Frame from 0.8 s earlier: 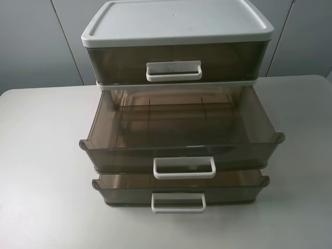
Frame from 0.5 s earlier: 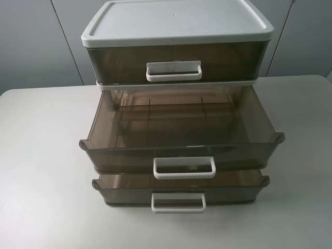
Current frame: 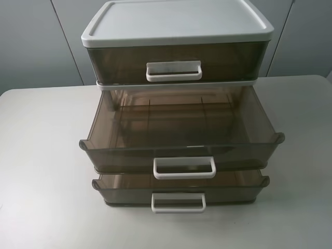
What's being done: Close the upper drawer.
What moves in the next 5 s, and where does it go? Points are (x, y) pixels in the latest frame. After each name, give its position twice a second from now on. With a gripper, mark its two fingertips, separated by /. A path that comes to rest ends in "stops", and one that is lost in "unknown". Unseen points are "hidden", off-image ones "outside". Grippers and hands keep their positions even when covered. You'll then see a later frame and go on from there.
translucent brown drawer with white handle: (182, 131) (182, 131) (182, 131) (182, 131) (182, 131) (181, 122) (181, 113) (180, 110) (180, 108) (178, 103) (177, 99)
black robot gripper: outside outside (217, 86)/(256, 46) (167, 149)/(188, 95) (157, 218)/(170, 152) (164, 201)/(177, 147) (170, 184)/(184, 143) (163, 191)/(178, 147) (157, 203)/(173, 155) (159, 181)/(175, 136) (163, 150)/(179, 112)

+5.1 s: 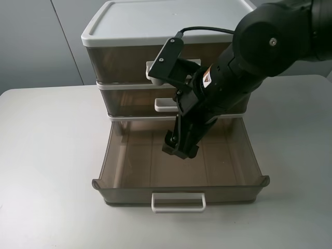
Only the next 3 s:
black robot gripper: (163, 149)/(179, 112) (224, 108)/(252, 70) (260, 84)/(296, 46) outside outside outside outside

